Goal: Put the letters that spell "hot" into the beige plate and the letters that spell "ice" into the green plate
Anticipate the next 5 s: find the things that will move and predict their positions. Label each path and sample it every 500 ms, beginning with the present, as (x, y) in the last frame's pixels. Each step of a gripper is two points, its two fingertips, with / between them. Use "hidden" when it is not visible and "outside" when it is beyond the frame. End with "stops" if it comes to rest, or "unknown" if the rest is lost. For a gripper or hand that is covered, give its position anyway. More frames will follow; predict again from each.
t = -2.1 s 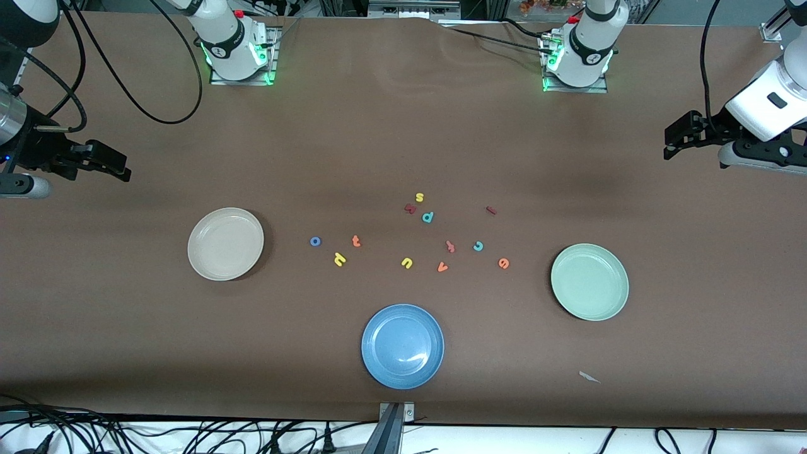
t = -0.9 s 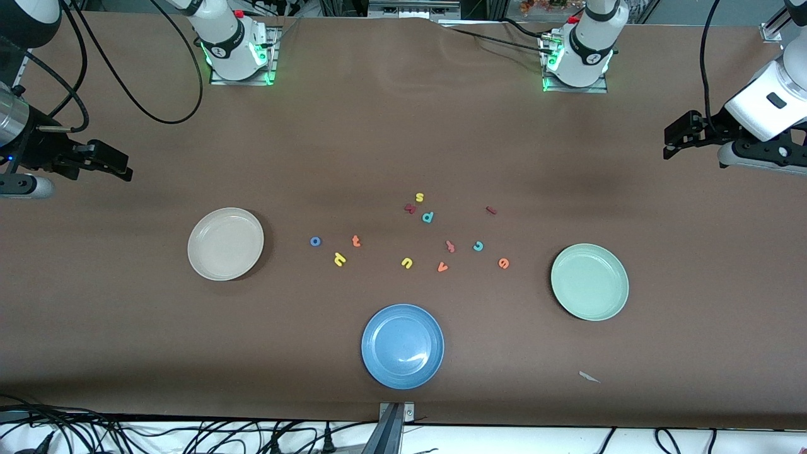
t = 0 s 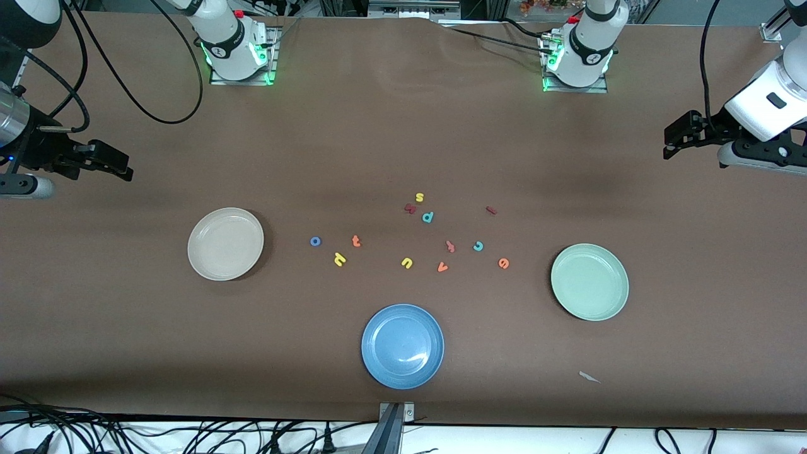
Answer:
robot's left gripper: (667, 155)/(718, 163) (667, 155)/(718, 163) (667, 155)/(718, 163) (667, 155)/(718, 163) (667, 155)/(718, 163) (666, 154)/(717, 162) (666, 154)/(717, 162) (666, 154)/(717, 162) (666, 154)/(717, 162) (666, 153)/(717, 161) (652, 159)/(701, 168)

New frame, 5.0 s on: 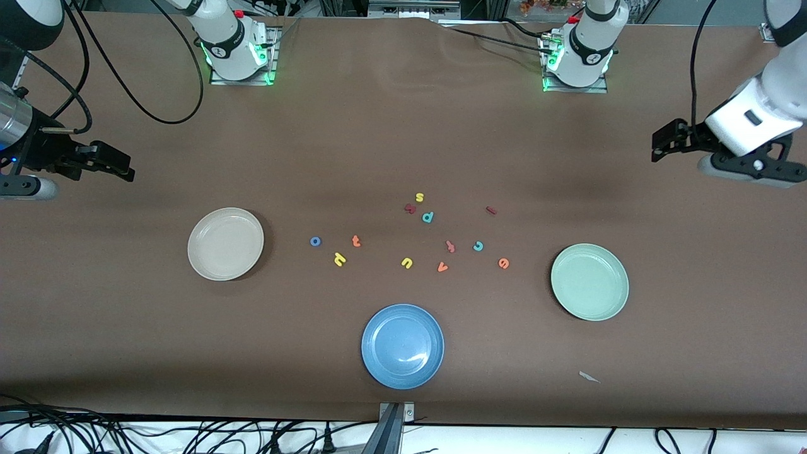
orange letter e: (503, 264) (503, 264) (503, 264) hidden hidden hidden hidden hidden hidden hidden (579, 282)
robot's left gripper: (654, 158)/(704, 166) (586, 184)/(628, 197) (512, 237)/(545, 252) (495, 262)/(516, 272) (492, 258)/(511, 268) (492, 258)/(511, 267) (495, 262)/(505, 267) (504, 263)/(513, 267) (563, 275)/(574, 279) (542, 265)/(571, 277) (485, 244)/(517, 255)
robot's right gripper: (83, 177)/(131, 178) (97, 181)/(145, 181) (156, 186)/(201, 188) (214, 221)/(254, 224) (262, 235)/(298, 238) (285, 239)/(319, 243) (295, 234)/(327, 237) (297, 234)/(325, 237) (302, 236)/(323, 238) stops

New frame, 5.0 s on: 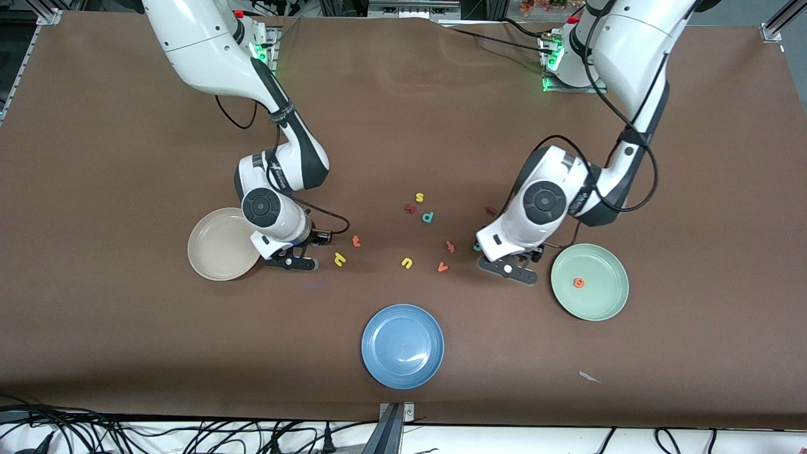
blue letter o: (315, 241) hidden hidden hidden hidden hidden (235, 251) hidden (235, 251) stops
teal letter c: (478, 246) hidden hidden hidden hidden hidden hidden (572, 267) stops
robot's left gripper: (487, 246)/(520, 257) (468, 239)/(491, 248) (467, 241)/(485, 249) (474, 244)/(482, 248) (496, 252)/(504, 255) (564, 266)/(573, 269) (559, 255)/(586, 265) (508, 229)/(542, 236) (490, 212)/(522, 208) (487, 212)/(509, 198) (478, 214)/(492, 203)
robot's right gripper: (307, 239)/(321, 240) (310, 239)/(319, 241) (309, 242)/(319, 243) (262, 252)/(272, 251) (223, 249)/(234, 248) (223, 245)/(236, 244) (231, 247)/(263, 246) (277, 248)/(310, 254) (303, 249)/(336, 246) (308, 252)/(338, 237) (312, 260)/(339, 241)

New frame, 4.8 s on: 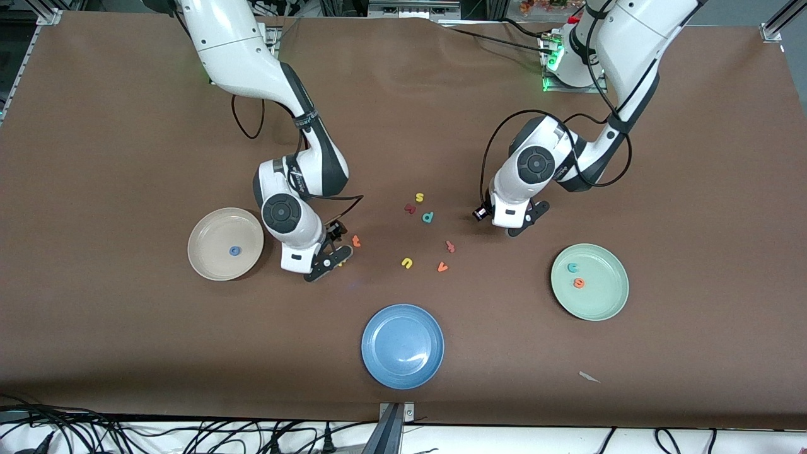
yellow letter h: hidden (339, 259) (339, 259) (339, 259) (339, 259) (334, 261) (294, 268) (244, 264) (226, 250) hidden (233, 237)
robot's left gripper: (479, 214)/(493, 203) (480, 212)/(492, 203) (485, 208)/(488, 206) (513, 216)/(516, 214) (581, 255)/(585, 254) (593, 268)/(616, 266) (582, 240)/(623, 238) (596, 197)/(643, 196) (639, 177)/(691, 182) (637, 164)/(685, 170) (643, 158)/(692, 164)
robot's right gripper: (309, 256)/(337, 238) (318, 267)/(344, 248) (323, 270)/(345, 254) (328, 268)/(342, 257) (332, 266)/(341, 260) (333, 265)/(341, 260) (289, 272)/(298, 267) (233, 263)/(243, 259) (221, 250)/(230, 248) (222, 247)/(250, 242) (281, 238)/(315, 237)

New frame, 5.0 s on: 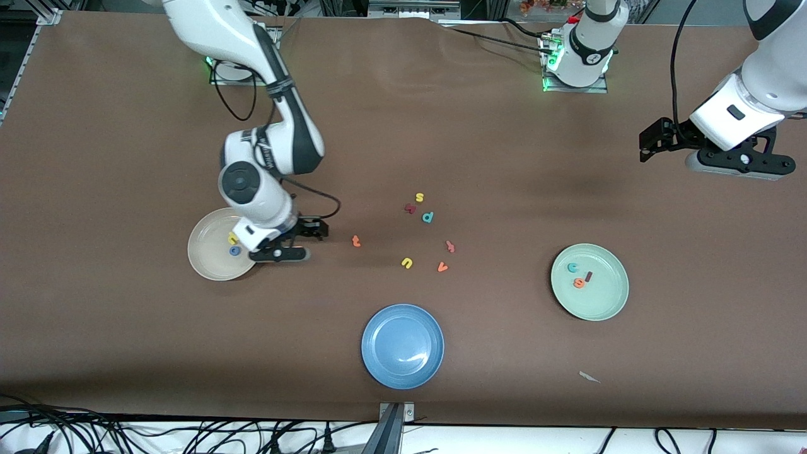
robot's right gripper: (285, 237)/(319, 237) (327, 238)/(359, 244) (341, 241)/(369, 246) (345, 241)/(365, 245) (349, 242)/(361, 244) (354, 240)/(360, 241) (308, 253)/(315, 253) (246, 256)/(252, 255) (233, 246)/(241, 245) (222, 248)/(253, 243) (220, 244)/(254, 239)

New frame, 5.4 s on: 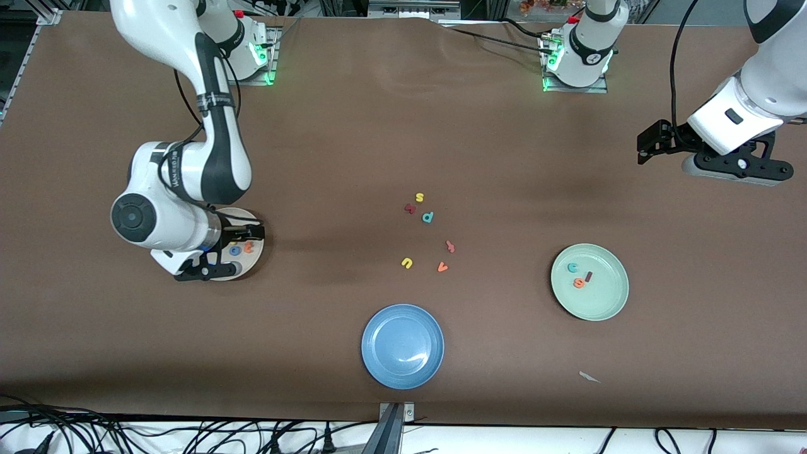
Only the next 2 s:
robot's right gripper: (222, 239)/(258, 235) (194, 229)/(233, 226) (121, 203)/(164, 202) (73, 161)/(122, 160) (71, 158)/(120, 158)

